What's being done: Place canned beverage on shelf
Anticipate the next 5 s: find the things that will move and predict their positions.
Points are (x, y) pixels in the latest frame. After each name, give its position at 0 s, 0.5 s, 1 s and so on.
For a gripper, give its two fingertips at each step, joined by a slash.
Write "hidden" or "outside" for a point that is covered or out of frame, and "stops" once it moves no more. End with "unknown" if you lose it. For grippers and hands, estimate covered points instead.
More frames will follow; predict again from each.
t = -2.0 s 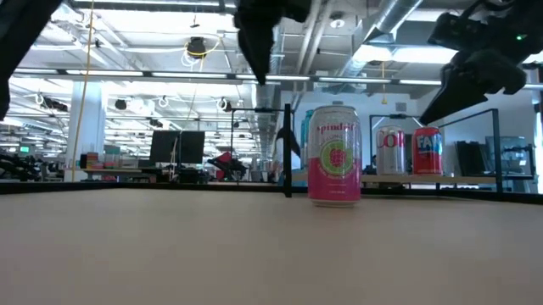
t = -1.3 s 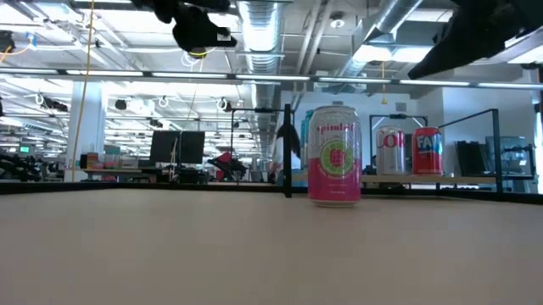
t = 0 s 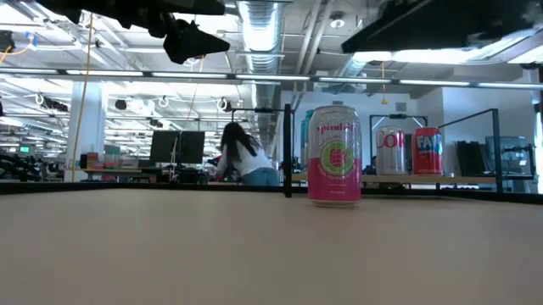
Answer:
pink Spindrift can: (334, 156) (334, 156) (334, 156) (333, 157) (333, 157) (333, 157) (333, 157) (335, 157) (355, 138) (362, 129) (358, 141)
robot's left gripper: (230, 44)/(225, 11) (229, 48)/(224, 16) (229, 48)/(224, 16) (228, 50)/(223, 18) (228, 50)/(223, 19) stops
robot's right gripper: (367, 46)/(344, 49) (332, 72)/(328, 80) (333, 97)/(331, 103) (327, 128)/(326, 128) (333, 102)/(331, 107) (333, 100)/(329, 106) (328, 108)/(327, 114) (327, 131)/(325, 133) (346, 101)/(342, 104) (359, 101)/(358, 103) (353, 124)/(355, 126)

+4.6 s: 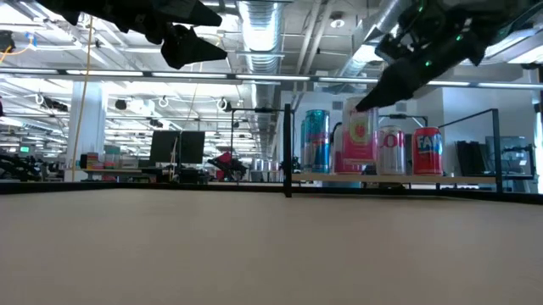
pink Spindrift can: (360, 130) (358, 144) stops
robot's left gripper: (227, 53)/(222, 22) (227, 53)/(222, 23) (227, 53)/(222, 23) (227, 54)/(222, 24) (227, 54)/(222, 24) (227, 54)/(222, 24) (227, 54)/(222, 25) (227, 55)/(222, 25) (229, 49)/(223, 19) (230, 43)/(219, 10) (224, 56)/(211, 21)
robot's right gripper: (356, 105)/(356, 108) (354, 125)/(356, 126) (353, 118)/(355, 120) (378, 102)/(373, 110) (366, 131)/(366, 131) (362, 136)/(362, 136) (358, 111)/(358, 112) outside outside outside outside

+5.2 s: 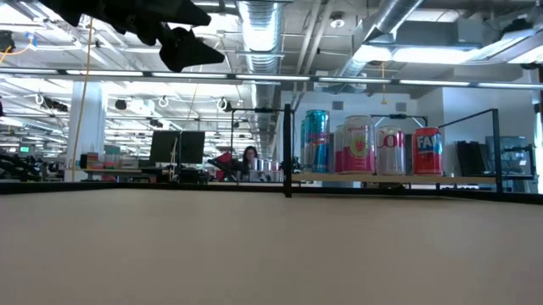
silver Diet Coke can: hidden hidden hidden hidden hidden hidden (494, 159) (472, 160) (467, 160) stops
robot's left gripper: (225, 56)/(211, 21) (225, 56)/(212, 21) (224, 57)/(211, 22) (224, 57)/(211, 22) (223, 59)/(211, 24) (223, 60)/(210, 25) (222, 61)/(209, 27) (222, 61)/(209, 27) (218, 69)/(204, 36) (217, 73)/(204, 40) (217, 74)/(205, 41)
robot's right gripper: outside outside outside outside outside outside (488, 142)/(478, 146) (460, 145)/(456, 148) (426, 95)/(425, 101) (429, 77)/(443, 90) (430, 102)/(449, 105)

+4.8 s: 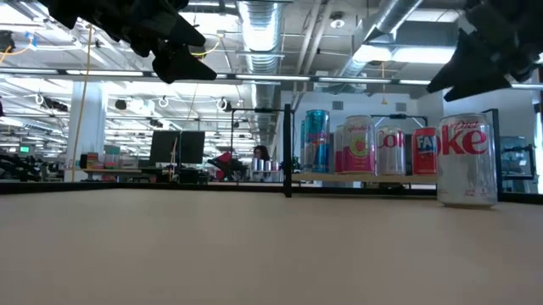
silver Diet Coke can: (467, 160) (467, 160) (468, 160) (469, 159) (469, 137) (462, 119) (441, 124) (423, 132) (415, 143) (409, 144) (408, 145)
robot's right gripper: (426, 86)/(443, 95) (439, 106)/(458, 108) (439, 124)/(463, 125) (443, 118)/(460, 121) (445, 101)/(461, 103) (441, 84)/(458, 87) (425, 97)/(443, 98) (405, 105)/(422, 105) (394, 117)/(412, 116) (388, 119)/(405, 119) (387, 119)/(409, 118)

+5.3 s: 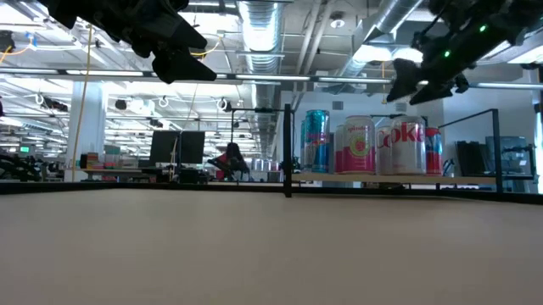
robot's left gripper: (217, 75)/(207, 44) (217, 75)/(207, 44) (217, 75)/(207, 44) (217, 75)/(207, 44) (217, 75)/(207, 44) (217, 75)/(207, 45) (216, 75)/(207, 44) (134, 22)/outside outside outside outside
robot's right gripper: (388, 103)/(411, 104) (391, 97)/(401, 108) (416, 133)/(416, 133) (422, 137)/(422, 137) (418, 139)/(418, 139) (418, 132)/(418, 132) (414, 137)/(414, 137) (412, 103)/(412, 103) (399, 60)/(399, 60) (397, 45)/(397, 45) (408, 37)/(407, 38)

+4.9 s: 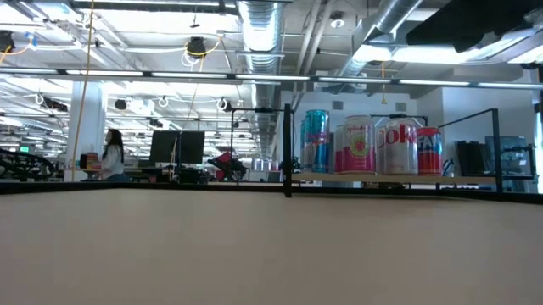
red Fanta can: hidden hidden hidden hidden hidden (227, 99) (232, 124) (245, 152) (257, 157) stops
robot's left gripper: outside outside outside outside outside (146, 99)/(156, 60) (246, 124)/(265, 108) (236, 151)/(256, 143) (232, 140)/(256, 128) (208, 91)/(217, 84) (178, 72)/(187, 64)
robot's right gripper: (405, 39)/(405, 40) (411, 36)/(410, 36) (408, 37)/(407, 38) (407, 38)/(407, 38) (407, 38)/(407, 38) (407, 37)/(406, 37) (408, 40)/(407, 40) (409, 42)/(409, 42) (409, 42)/(409, 42) (411, 53)/(411, 54) (400, 52)/(400, 52)

